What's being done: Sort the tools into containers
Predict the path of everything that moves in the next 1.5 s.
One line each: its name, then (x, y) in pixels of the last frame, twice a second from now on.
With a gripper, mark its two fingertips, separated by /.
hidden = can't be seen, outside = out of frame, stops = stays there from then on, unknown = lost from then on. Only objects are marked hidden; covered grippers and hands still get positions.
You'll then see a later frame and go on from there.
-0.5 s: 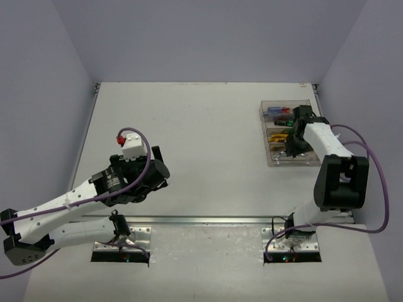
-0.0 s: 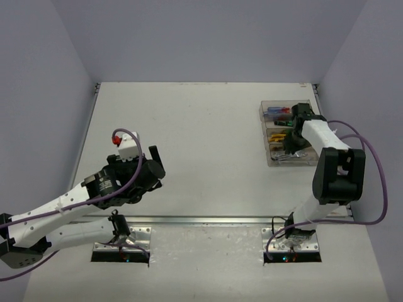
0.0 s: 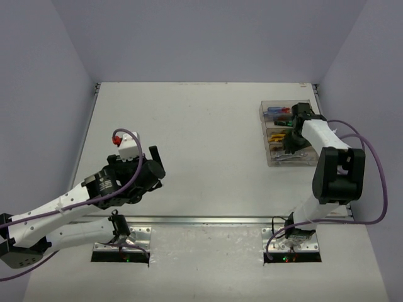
robot's left gripper: (131, 165)/(157, 161) (129, 164)/(155, 159) (133, 156)/(157, 149) (120, 154)/(145, 148)
robot's right gripper: (286, 151)/(286, 153) (282, 124)/(295, 140) (266, 147)/(289, 148) (279, 165)/(305, 164)

